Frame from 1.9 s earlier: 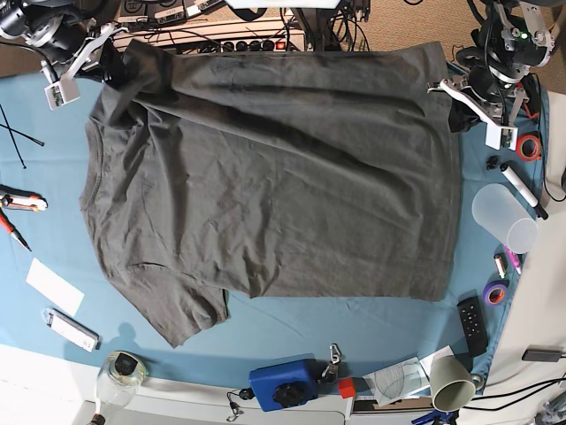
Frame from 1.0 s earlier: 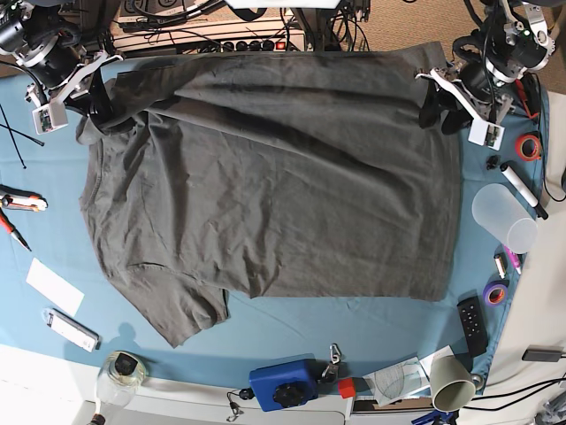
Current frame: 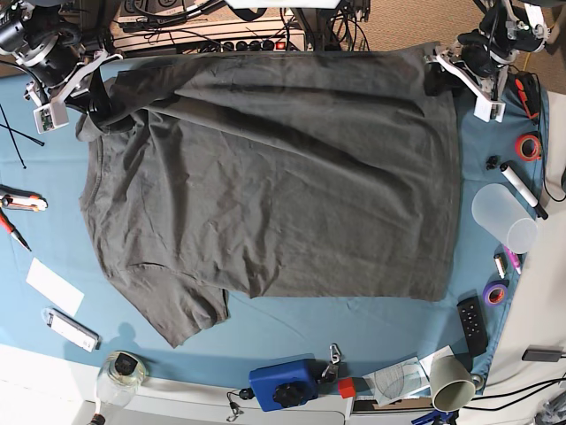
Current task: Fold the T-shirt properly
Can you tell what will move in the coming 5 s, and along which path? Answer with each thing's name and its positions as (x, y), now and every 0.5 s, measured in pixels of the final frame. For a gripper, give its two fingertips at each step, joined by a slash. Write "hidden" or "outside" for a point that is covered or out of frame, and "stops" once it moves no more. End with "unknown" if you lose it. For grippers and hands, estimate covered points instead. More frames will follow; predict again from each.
grey T-shirt: (270, 181) (270, 182) (270, 188) (269, 199) (268, 205) (266, 208) (264, 218) (261, 223) (259, 226) stops
robot's left gripper: (445, 94)/(427, 93) (429, 83)/(428, 83) (451, 109)/(450, 109) (465, 131)/(464, 131) (455, 148)/(454, 148) (454, 169)/(453, 169) (456, 193)/(455, 193) (457, 207)/(456, 207) (453, 218)/(452, 218) (463, 234)/(447, 230) (458, 210)/(443, 205)
robot's right gripper: (110, 104)/(108, 104) (108, 107)/(106, 107) (96, 121)/(95, 121) (101, 127)/(100, 127) (98, 134)/(97, 134) (109, 154)/(108, 154) (120, 185)/(119, 185) (128, 211)/(126, 210) (125, 225)/(124, 224) (121, 237)/(110, 235) (107, 242)/(97, 240)

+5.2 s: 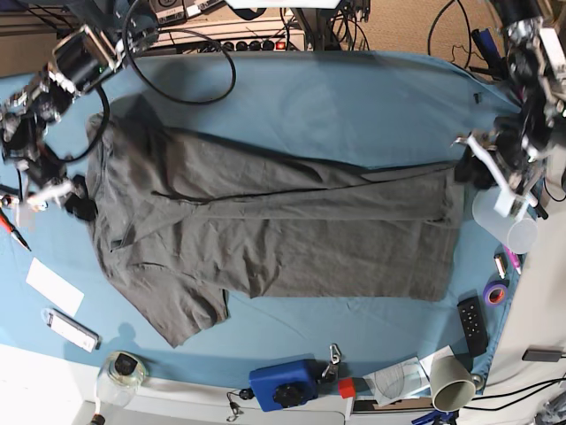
robot's left gripper: (471, 190)/(454, 185) (536, 157)/(517, 153) (518, 139)/(500, 136) (518, 139)/(500, 136) (518, 139)/(500, 136) (519, 142)/(501, 139) (468, 134)/(450, 131) (443, 148)/(426, 147) (441, 181)/(425, 181) (439, 189)/(423, 189) (435, 198)/(434, 198)
robot's right gripper: (99, 214)/(91, 211) (89, 142)/(78, 141) (90, 103)/(75, 101) (108, 109)/(96, 105) (125, 113)/(115, 109) (116, 136)/(106, 131) (118, 133)/(108, 128) (117, 133)/(107, 128) (111, 135)/(101, 129) (111, 136)/(101, 131) (101, 147)/(100, 147)

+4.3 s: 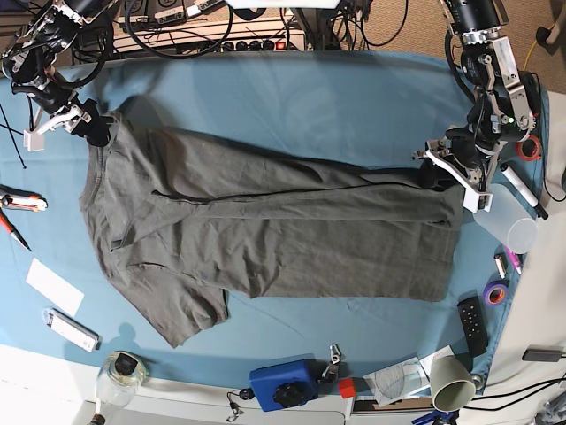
grey T-shirt: (256, 226) (255, 226) (254, 226) (254, 226) (253, 226) (250, 223) (246, 218) stops
robot's left gripper: (439, 186)/(423, 187) (433, 202)/(432, 202) (446, 196)/(446, 196) (446, 201)/(430, 201) (450, 199)/(434, 200) (439, 192)/(438, 192) (461, 181)/(461, 181) (461, 163)/(460, 162) (472, 192)/(450, 190) (465, 182)/(442, 181) (446, 179)/(426, 180)
robot's right gripper: (111, 135)/(101, 130) (103, 141)/(102, 140) (82, 142)/(80, 141) (98, 137)/(90, 134) (98, 137)/(90, 134) (92, 138)/(91, 137) (58, 134)/(57, 133) (60, 126)/(59, 126) stops

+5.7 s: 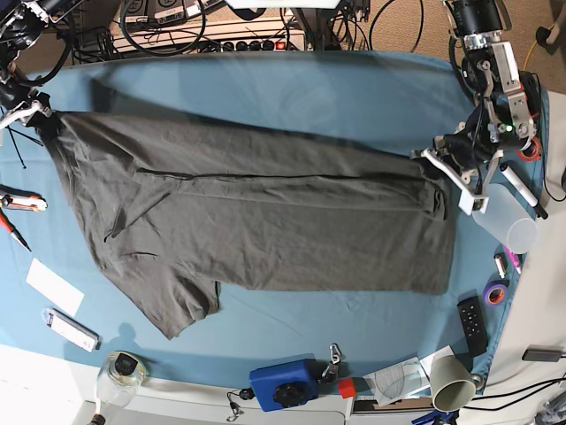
grey T-shirt: (243, 213) (246, 195) (251, 171) (257, 158) stops
robot's left gripper: (434, 177)/(431, 178) (449, 153)/(446, 154) (452, 120)/(449, 120) (465, 114)/(462, 114) (461, 114)/(445, 112) (472, 134)/(453, 129) (476, 155)/(457, 150) (464, 149)/(445, 143) (464, 149)/(445, 143) (456, 147)/(437, 142) (457, 150)/(438, 145)
robot's right gripper: (60, 129)/(58, 128) (57, 116)/(55, 115) (59, 92)/(58, 92) (60, 88)/(59, 88) (61, 88)/(57, 87) (60, 89)/(56, 88) (46, 142)/(43, 141) (76, 204)/(58, 206) (109, 230)/(95, 228) (118, 217)/(115, 216) (109, 202)/(108, 202)

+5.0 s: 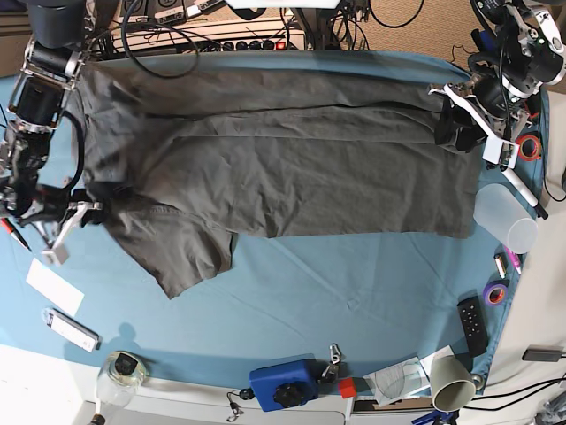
translucent plastic cup: (504, 219) (504, 219) (504, 219) (504, 219) (504, 219) (504, 219) (504, 220) (505, 225) (506, 236) stops
robot's left gripper: (457, 150)/(438, 145) (457, 152)/(438, 147) (458, 153)/(439, 148) (458, 153)/(439, 148) (458, 153)/(439, 148) (465, 163)/(446, 157) (447, 199)/(428, 192) (451, 233)/(434, 227) (463, 227)/(446, 222) (472, 233)/(455, 230) (458, 227)/(453, 227)
robot's right gripper: (107, 205)/(106, 205) (118, 158)/(117, 158) (87, 155)/(80, 157) (73, 203)/(57, 204) (105, 208)/(90, 206) (148, 217)/(135, 215) (162, 218)/(149, 216) (162, 217)/(149, 216) (162, 217)/(149, 216) (162, 217)/(149, 216) (156, 214)/(155, 214)

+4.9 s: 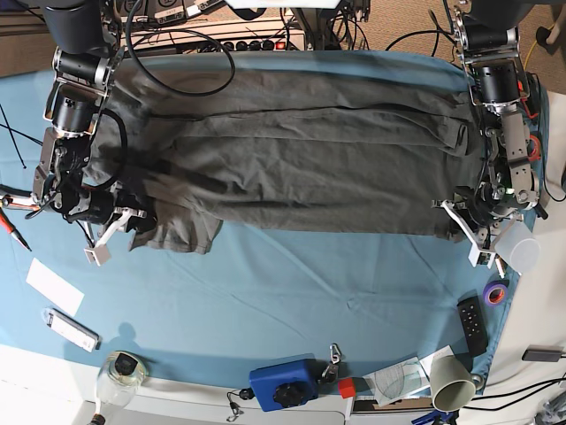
grey T-shirt: (263, 153) (263, 155) (263, 151) (263, 148) (264, 141) (264, 132) (261, 121) (260, 118) stops
robot's left gripper: (462, 228)/(451, 226) (459, 224)/(457, 224) (453, 210)/(452, 210) (454, 218)/(452, 218) (461, 205)/(460, 205) (464, 184)/(462, 184) (471, 173)/(469, 173) (470, 165)/(469, 164) (465, 146)/(463, 146) (474, 142)/(451, 136) (468, 128)/(447, 127)
robot's right gripper: (157, 215)/(153, 214) (147, 227)/(146, 227) (142, 242)/(141, 242) (128, 220)/(127, 220) (116, 209)/(115, 209) (119, 179)/(117, 180) (97, 155)/(96, 155) (92, 145)/(90, 145) (90, 134)/(89, 134) (96, 115)/(88, 116) (96, 115)/(88, 115)

